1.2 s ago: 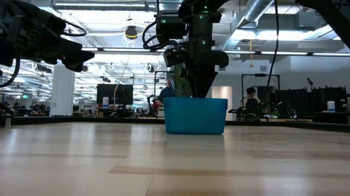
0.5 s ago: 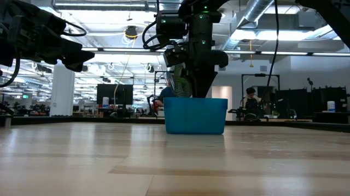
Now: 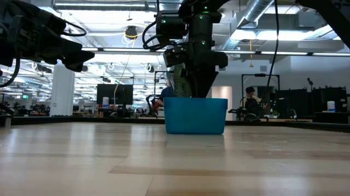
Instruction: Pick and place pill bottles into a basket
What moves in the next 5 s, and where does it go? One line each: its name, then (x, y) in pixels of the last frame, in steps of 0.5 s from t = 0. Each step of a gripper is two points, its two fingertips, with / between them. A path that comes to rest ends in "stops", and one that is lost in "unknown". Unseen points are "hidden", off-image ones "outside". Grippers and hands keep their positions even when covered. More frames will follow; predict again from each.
robot's left gripper: (94, 54)/(82, 48) (94, 54)/(82, 48) (94, 54)/(82, 48) (94, 54)/(82, 48) (94, 54)/(82, 48) (94, 54)/(82, 48) (88, 45)/(73, 37) (87, 42)/(71, 34) stops
robot's right gripper: (199, 104)/(195, 104) (203, 90)/(198, 91) (237, 20)/(234, 27) outside outside/(255, 10) (274, 39)/(261, 46) (268, 66)/(261, 71) stops

